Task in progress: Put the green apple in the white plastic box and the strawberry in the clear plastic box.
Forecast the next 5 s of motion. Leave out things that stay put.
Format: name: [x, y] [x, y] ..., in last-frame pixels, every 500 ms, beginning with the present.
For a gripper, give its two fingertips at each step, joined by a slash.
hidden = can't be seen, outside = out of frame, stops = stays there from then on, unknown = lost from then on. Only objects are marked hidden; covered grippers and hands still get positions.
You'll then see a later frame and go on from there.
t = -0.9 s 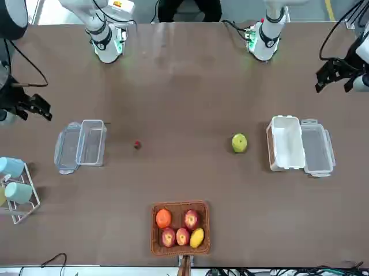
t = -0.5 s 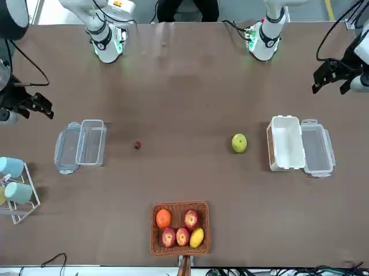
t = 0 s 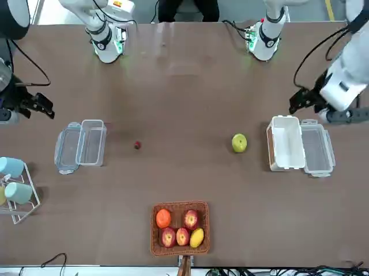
green apple: [239, 143] [239, 143] [239, 143] [239, 143] [239, 144] [240, 145] [242, 145] [265, 139] [293, 136] [287, 139] [284, 139]
red strawberry: [137, 145] [137, 145] [137, 145] hidden hidden [137, 145] hidden hidden hidden hidden [124, 151]
left gripper: [53, 118]/[29, 117] [82, 133]/[60, 130] [115, 150]/[97, 148] [133, 149]/[120, 148] [143, 146]/[132, 146] [145, 143]/[135, 143] [146, 142]/[136, 143] [143, 143]/[138, 144] [142, 143]/[137, 144] [139, 146]/[134, 146] [129, 151]/[123, 150]
right gripper: [291, 113]/[317, 113] [260, 132]/[280, 131] [242, 136]/[259, 137] [238, 137]/[253, 139] [235, 141]/[249, 143] [234, 145]/[247, 147] [235, 147]/[248, 148] [258, 143]/[272, 144] [287, 142]/[301, 140] [281, 145]/[295, 143] [278, 144]/[291, 143]

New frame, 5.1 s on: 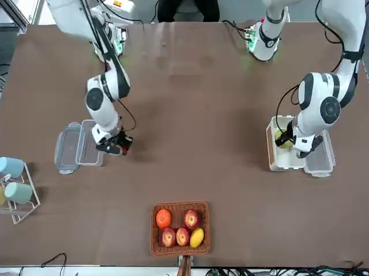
green apple: [284, 139] [285, 139] [285, 131] stops
red strawberry: [124, 151] [99, 147] [88, 144] [88, 146] [89, 145] stops
left gripper: [127, 152]/[121, 151] [101, 147]/[96, 147] [91, 144]/[85, 143] [91, 145]/[85, 145] [93, 145]/[83, 144] [87, 144]/[74, 144] [80, 145]/[63, 144] [73, 145]/[51, 144] [59, 133]/[35, 130] [58, 127]/[33, 125] [57, 126]/[33, 124]
right gripper: [277, 144]/[291, 143] [279, 145]/[292, 143] [284, 143]/[299, 142] [294, 133]/[313, 131] [301, 113]/[325, 110] [302, 105]/[328, 103] [302, 101]/[329, 99] [303, 96]/[330, 95] stops

